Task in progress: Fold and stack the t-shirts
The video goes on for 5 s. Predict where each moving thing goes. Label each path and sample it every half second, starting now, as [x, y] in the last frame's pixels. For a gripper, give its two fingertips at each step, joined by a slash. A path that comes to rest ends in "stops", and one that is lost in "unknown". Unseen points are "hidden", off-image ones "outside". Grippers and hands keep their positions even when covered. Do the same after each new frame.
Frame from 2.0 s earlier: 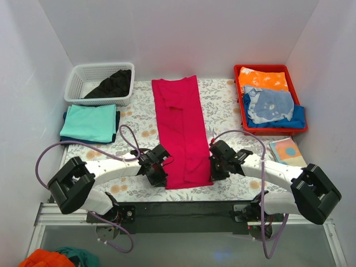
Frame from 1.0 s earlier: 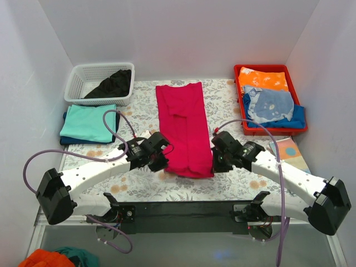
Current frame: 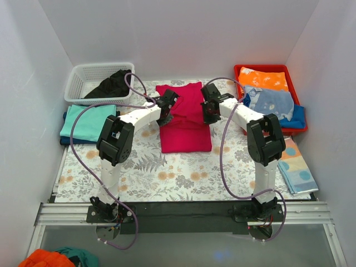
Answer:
crimson t-shirt: [184, 118] [184, 117] [184, 117] [184, 117] [184, 116] [182, 114] [181, 114] [181, 114] [181, 114] [181, 118] [180, 125]
robot's left gripper: [163, 124]/[164, 123] [163, 122]/[164, 122] [161, 121]/[162, 121] [155, 117]/[165, 111] [162, 134]/[174, 130] [160, 127]/[171, 121] [158, 113]/[168, 108] [151, 131]/[163, 125] [155, 143]/[164, 139] [158, 142]/[165, 138] [158, 151]/[159, 150]
robot's right gripper: [208, 123]/[208, 123] [208, 120]/[208, 120] [206, 120]/[206, 120] [206, 105]/[213, 105] [210, 131]/[216, 130] [201, 118]/[206, 117] [202, 109]/[207, 109] [209, 136]/[215, 136] [204, 144]/[210, 144] [199, 142]/[204, 143] [203, 151]/[203, 151]

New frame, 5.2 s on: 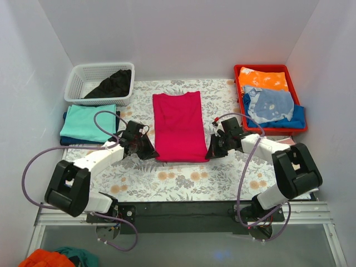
crimson t-shirt: [180, 128] [179, 138] [179, 141] [178, 135] [176, 130] [177, 125] [179, 123] stops
robot's left gripper: [157, 156]/[158, 155] [156, 168]/[157, 167] [153, 156]/[154, 156] [150, 137]/[152, 136] [148, 125]/[149, 124] [148, 108]/[156, 104] [147, 114]/[155, 109] [146, 116]/[154, 111] [154, 106]/[162, 102] [148, 100]/[156, 95] [144, 119]/[153, 114]
robot's right gripper: [206, 157]/[206, 157] [211, 163]/[211, 163] [212, 153]/[212, 153] [205, 129]/[205, 129] [196, 116]/[196, 116] [199, 101]/[202, 101] [202, 111]/[206, 111] [194, 112]/[197, 112] [192, 104]/[195, 105] [200, 104]/[206, 105] [200, 111]/[206, 112]

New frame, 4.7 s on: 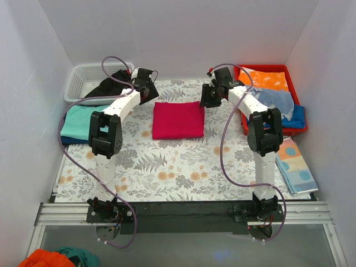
crimson t-shirt: [179, 121] [179, 121] [179, 121] [179, 121] [179, 121] [179, 121] [178, 121] [177, 121] [150, 119] [124, 119] [109, 121]
robot's left gripper: [145, 101]/[154, 97] [143, 123]/[152, 118] [146, 124]/[154, 119] [152, 121]/[161, 115] [145, 124]/[153, 118] [154, 125]/[162, 120] [158, 120]/[163, 116] [158, 122]/[159, 121] [132, 118]/[134, 118] [107, 108]/[108, 108] [85, 109]/[87, 109]
robot's right gripper: [200, 106]/[206, 107] [199, 115]/[204, 115] [199, 121]/[200, 121] [204, 115]/[204, 115] [206, 121]/[208, 121] [207, 124]/[209, 124] [209, 126]/[211, 126] [209, 127]/[211, 127] [210, 128]/[211, 128] [210, 130]/[211, 130] [210, 132]/[210, 132]

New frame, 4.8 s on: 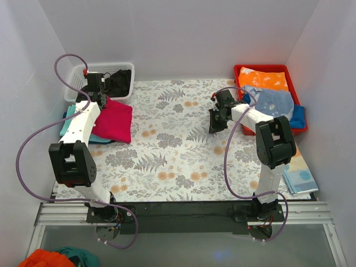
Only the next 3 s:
crimson t-shirt: [111, 121] [103, 121] [95, 122] [91, 122] stops
robot's left gripper: [90, 109]/[92, 109] [74, 110]/[76, 110] [67, 116]/[68, 116] [62, 126]/[75, 119] [72, 105]/[88, 95] [110, 110]/[127, 101] [123, 126]/[140, 119]
robot's right gripper: [210, 132]/[211, 132] [209, 133]/[210, 133] [209, 134]/[210, 134] [210, 136]/[210, 136] [210, 139]/[211, 139] [216, 131]/[217, 131] [231, 126]/[234, 126]

